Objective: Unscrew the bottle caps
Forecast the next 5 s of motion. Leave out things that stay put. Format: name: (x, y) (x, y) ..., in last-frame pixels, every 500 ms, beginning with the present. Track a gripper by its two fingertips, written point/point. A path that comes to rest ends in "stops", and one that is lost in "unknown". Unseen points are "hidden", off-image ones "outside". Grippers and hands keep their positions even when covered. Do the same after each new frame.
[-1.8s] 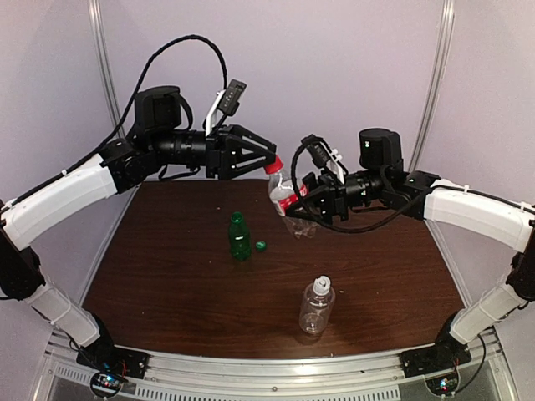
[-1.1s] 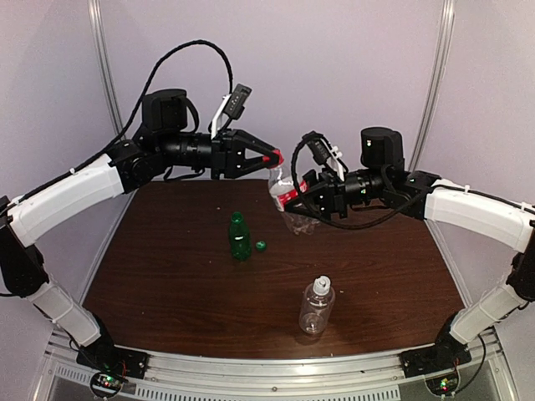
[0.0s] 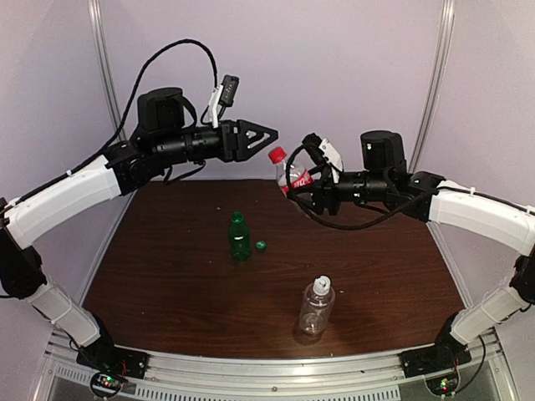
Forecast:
clear cola bottle with red label: (295, 184) (292, 203) (291, 202) (291, 194) (293, 182) (290, 197) (287, 204) (287, 204) (288, 200) (288, 190) (292, 192)
red bottle cap: (277, 155) (272, 167) (272, 163) (272, 157) (275, 153) (270, 166) (269, 166) (268, 164) (269, 159) (269, 155) (273, 159)
robot's left gripper: (264, 134)/(277, 136) (273, 145)/(272, 162) (277, 157)/(274, 165) (274, 144)/(277, 147) (273, 148)/(281, 147) (267, 134)/(273, 149) (273, 155)/(267, 172) (275, 161)/(272, 170) (276, 156)/(275, 163) (269, 151)/(276, 151) (263, 143)/(276, 148)
robot's right gripper: (288, 195)/(296, 182) (288, 214)/(284, 201) (288, 213)/(281, 202) (282, 193)/(287, 181) (286, 191)/(296, 179) (283, 210)/(286, 196) (283, 215)/(278, 203) (284, 213)/(279, 203) (283, 208)/(280, 198) (281, 195)/(288, 183) (284, 202)/(289, 191)

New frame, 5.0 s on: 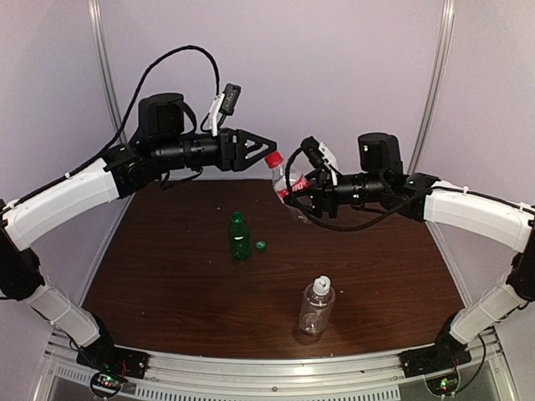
clear cola bottle with red label: (292, 191) (292, 202) (291, 206) (289, 195) (288, 190) (288, 200) (288, 208) (287, 206) (286, 198) (287, 186) (292, 191)
red bottle cap: (273, 159) (272, 165) (271, 168) (270, 160) (269, 159) (267, 170) (267, 171) (267, 168) (267, 159) (270, 156) (274, 159)
robot's left gripper: (262, 144)/(276, 147) (272, 152)/(271, 168) (276, 162)/(274, 169) (270, 149)/(273, 151) (270, 151)/(276, 150) (263, 141)/(276, 145) (273, 151)/(269, 170) (273, 162)/(268, 173) (271, 158)/(270, 164) (268, 151)/(274, 151) (260, 141)/(273, 143)
robot's right gripper: (285, 201)/(289, 189) (286, 215)/(282, 203) (288, 217)/(282, 206) (281, 198)/(284, 188) (284, 195)/(293, 183) (284, 207)/(289, 195) (284, 217)/(280, 205) (284, 216)/(277, 206) (282, 209)/(278, 198) (281, 194)/(289, 182) (285, 201)/(290, 189)

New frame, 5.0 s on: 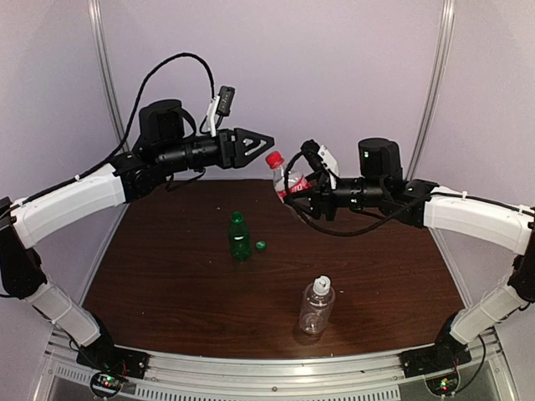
clear cola bottle with red label: (293, 190) (291, 199) (289, 204) (288, 196) (290, 189) (291, 192) (288, 203) (287, 204) (289, 200) (294, 190) (298, 185)
red bottle cap: (274, 159) (272, 164) (270, 166) (270, 159) (272, 156) (273, 162) (268, 169) (269, 167) (271, 163) (276, 158) (280, 154)
robot's left gripper: (260, 141)/(273, 142) (272, 149)/(270, 163) (272, 155)/(268, 165) (271, 156)/(270, 161) (269, 152)/(275, 151) (263, 149)/(275, 147) (270, 143)/(272, 155) (272, 155)/(267, 166) (270, 153)/(268, 159) (271, 147)/(277, 147) (272, 148)/(280, 147)
robot's right gripper: (285, 200)/(291, 188) (285, 213)/(282, 202) (286, 214)/(281, 204) (283, 209)/(280, 199) (284, 196)/(292, 186) (286, 197)/(294, 186) (282, 212)/(282, 199) (283, 214)/(278, 204) (280, 207)/(278, 197) (286, 193)/(295, 182) (290, 192)/(300, 180)

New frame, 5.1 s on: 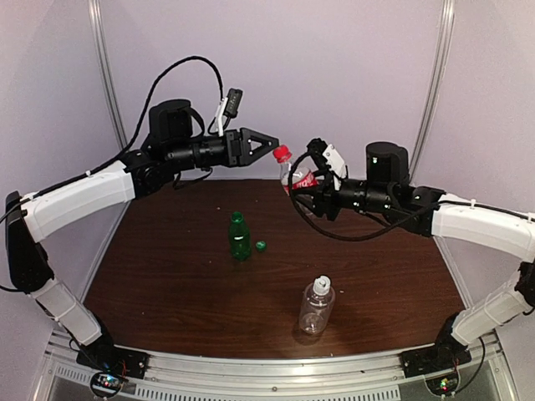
clear cola bottle with red label: (299, 184) (290, 199) (285, 207) (284, 201) (291, 188) (300, 177) (311, 174) (322, 171) (316, 178) (311, 183) (296, 204)
red bottle cap: (282, 153) (271, 160) (265, 169) (265, 163) (262, 152) (257, 151) (250, 176) (243, 201) (221, 283) (218, 328) (214, 339)
robot's left gripper: (268, 144)/(278, 144) (274, 145)/(271, 160) (273, 157)/(267, 170) (272, 160)/(269, 167) (267, 149)/(272, 150) (261, 142)/(268, 142) (259, 142)/(265, 146) (246, 197)/(252, 203) (213, 267)/(222, 274) (212, 270)/(223, 276) (215, 226)/(231, 238)
robot's right gripper: (290, 194)/(299, 182) (283, 207)/(283, 194) (281, 218)/(276, 208) (281, 214)/(277, 204) (280, 195)/(289, 183) (286, 190)/(297, 179) (306, 181)/(316, 171) (314, 179)/(323, 170) (305, 187)/(313, 180) (303, 191)/(310, 184) (291, 215)/(294, 205)

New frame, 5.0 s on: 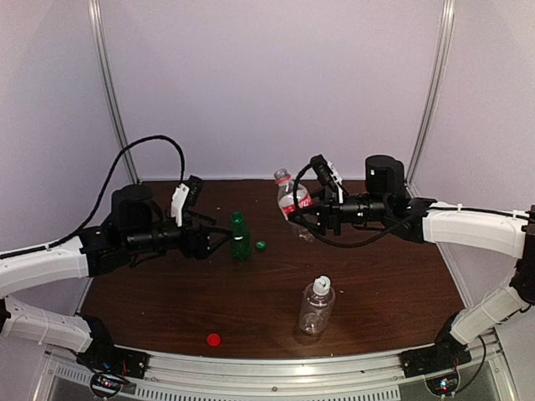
clear cola bottle with red label: (295, 206) (276, 218) (270, 223) (267, 229) (233, 252) (209, 285) stops
robot's left gripper: (216, 221)/(232, 234) (236, 180)/(245, 194) (253, 193)/(258, 202) (254, 201)/(256, 207) (219, 229)/(225, 236) (205, 260)/(211, 268) (199, 261)/(206, 268) (200, 263)/(208, 271) (194, 255)/(210, 271) (195, 225)/(219, 244) (200, 213)/(227, 226)
robot's right gripper: (289, 217)/(292, 207) (268, 233)/(268, 221) (264, 238)/(264, 226) (263, 244)/(263, 225) (264, 249)/(266, 227) (270, 251)/(275, 229) (274, 254)/(281, 232) (278, 254)/(285, 233) (296, 257)/(304, 236) (321, 283)/(326, 259) (320, 293)/(328, 271)

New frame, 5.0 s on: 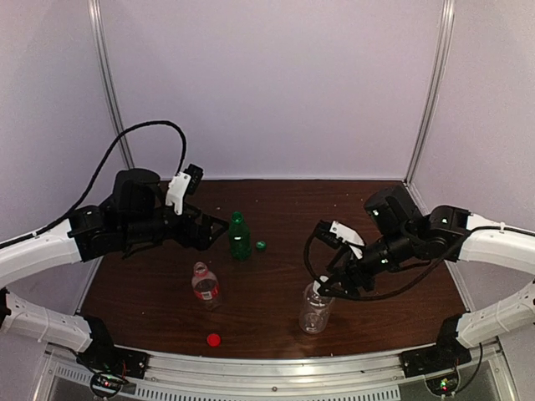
clear bottle with white cap: (317, 307) (317, 307) (306, 290) (287, 246) (274, 225) (271, 228) (275, 228) (278, 232) (279, 224) (275, 211) (273, 206)
robot's left gripper: (200, 212)/(227, 225) (198, 213)/(227, 224) (211, 207)/(236, 221) (235, 204)/(249, 226) (255, 206)/(264, 234) (272, 213)/(276, 233) (277, 216)/(279, 224) (279, 229)/(277, 236) (279, 215)/(280, 222) (272, 200)/(277, 206) (271, 196)/(276, 202)
robot's right gripper: (319, 294)/(327, 272) (316, 292)/(321, 278) (313, 278)/(317, 268) (297, 213)/(301, 204) (288, 191)/(291, 185) (285, 191)/(287, 185) (287, 185)/(287, 180) (290, 194)/(283, 188) (283, 168)/(283, 158) (280, 150)/(296, 146) (276, 161)/(288, 159)

